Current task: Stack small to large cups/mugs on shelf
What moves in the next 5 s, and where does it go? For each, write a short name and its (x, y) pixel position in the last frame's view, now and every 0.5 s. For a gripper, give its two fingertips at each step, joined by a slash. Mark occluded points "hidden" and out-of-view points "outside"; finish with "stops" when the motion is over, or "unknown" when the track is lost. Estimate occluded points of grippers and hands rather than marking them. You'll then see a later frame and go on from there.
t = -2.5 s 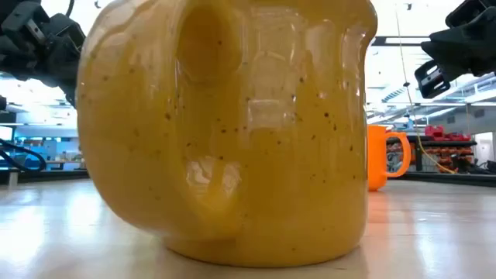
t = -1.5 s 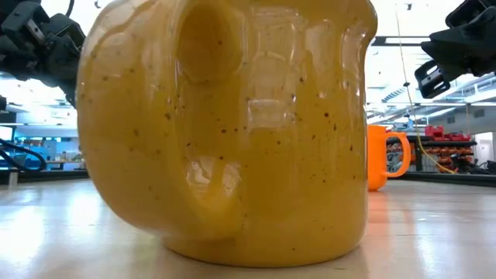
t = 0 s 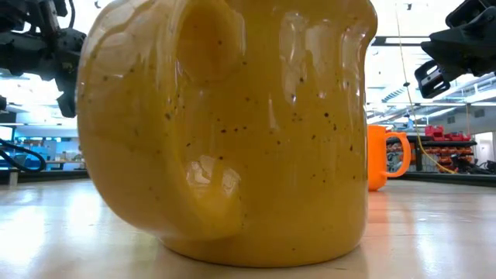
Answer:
robot's left gripper: (122, 86)/(121, 77) (127, 62)/(126, 52) (128, 63)/(128, 54) (128, 64)/(127, 54) (128, 65)/(127, 55) (128, 65)/(127, 56) (127, 74)/(127, 65) (126, 80)/(126, 72) (125, 85)/(125, 75) stops
robot's right gripper: (432, 39)/(424, 47) outside outside outside outside outside (360, 12)/(363, 17) (369, 76)/(374, 82) (363, 124)/(370, 128) (362, 128)/(368, 131) (374, 137)/(380, 140)

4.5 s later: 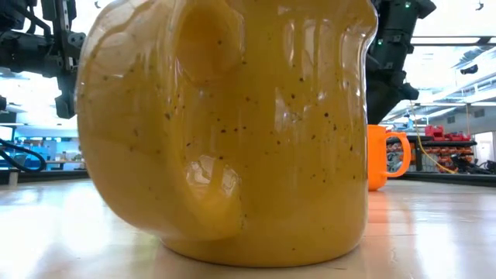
robot's right gripper: (362, 129)/(368, 131) (375, 138)/(381, 140) (377, 135)/(383, 138) (374, 118)/(381, 123) (418, 63)/(422, 73) (418, 107)/(424, 120) (406, 123)/(412, 135) (404, 122)/(409, 135) (395, 127)/(401, 140) (381, 125)/(387, 137) (385, 89)/(389, 103)

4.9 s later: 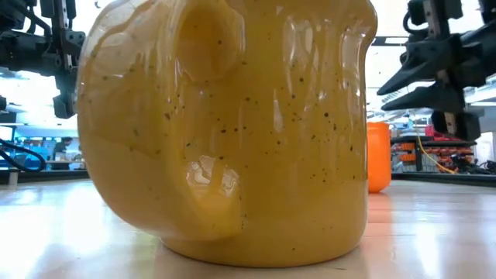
orange mug: (364, 157) (364, 157) (364, 157) (364, 157) (364, 157) (364, 157) (369, 155) (367, 144) (358, 131) hidden hidden
robot's right gripper: (378, 95)/(382, 108) (403, 41)/(404, 53) (420, 90)/(426, 103) (385, 113)/(398, 131) (375, 126)/(384, 139) (364, 129)/(373, 141) (362, 130)/(368, 139) (360, 128)/(361, 129) (338, 89)/(338, 90) (318, 34)/(318, 35) (311, 37)/(311, 37)

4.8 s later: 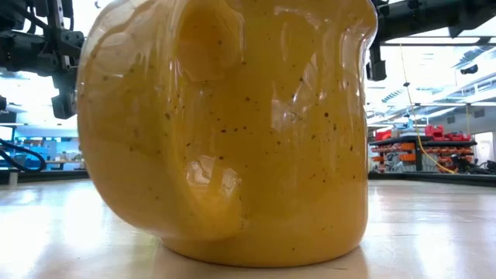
robot's right gripper: (320, 39)/(320, 39) (302, 51)/(302, 51) (298, 46)/(298, 46) (302, 60)/(302, 60) (297, 68)/(297, 68) (299, 55)/(299, 56) (298, 63)/(298, 63) (286, 69)/(286, 69) (284, 73)/(284, 73) (287, 80)/(287, 80) (287, 78)/(287, 80)

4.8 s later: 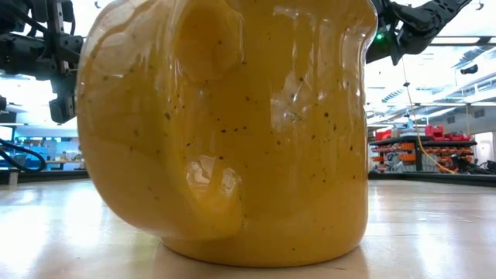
robot's left gripper: (120, 89)/(120, 80) (120, 90)/(120, 80) (120, 89)/(120, 79) (120, 89)/(120, 80) (120, 89)/(120, 80) (120, 89)/(120, 80) (126, 52)/(124, 42) outside (220, 22)/(221, 21) (269, 57)/(269, 56) (257, 79)/(257, 78)
robot's right gripper: (287, 79)/(287, 79) (286, 74)/(288, 81) (287, 64)/(290, 74) (291, 75)/(294, 85) (292, 71)/(296, 83) (294, 67)/(299, 79) (294, 49)/(299, 63) (313, 15)/(316, 26) (336, 38)/(336, 38) (332, 56)/(332, 56) (316, 77)/(316, 77)

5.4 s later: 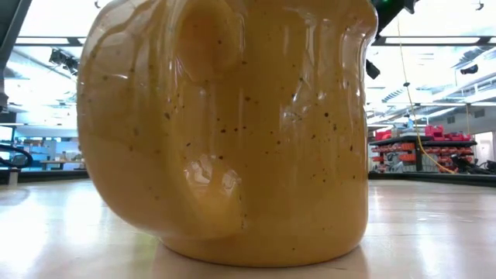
robot's left gripper: (268, 83)/(268, 83) (284, 82)/(284, 82) (289, 90)/(290, 90) (293, 83)/(293, 83) (285, 73)/(285, 73) (268, 88)/(268, 88) (271, 92)/(271, 92) (275, 94)/(275, 94) (276, 92)/(277, 92) (278, 89)/(279, 89) (261, 64)/(261, 64)
robot's right gripper: (317, 81)/(317, 81) (315, 87)/(315, 87) (316, 88)/(316, 88) (316, 88)/(316, 88) (328, 80)/(328, 80) (329, 80)/(329, 80) (328, 79)/(328, 79) (326, 77)/(326, 77) (325, 77)/(325, 77) (326, 77)/(326, 77) (335, 62)/(335, 62)

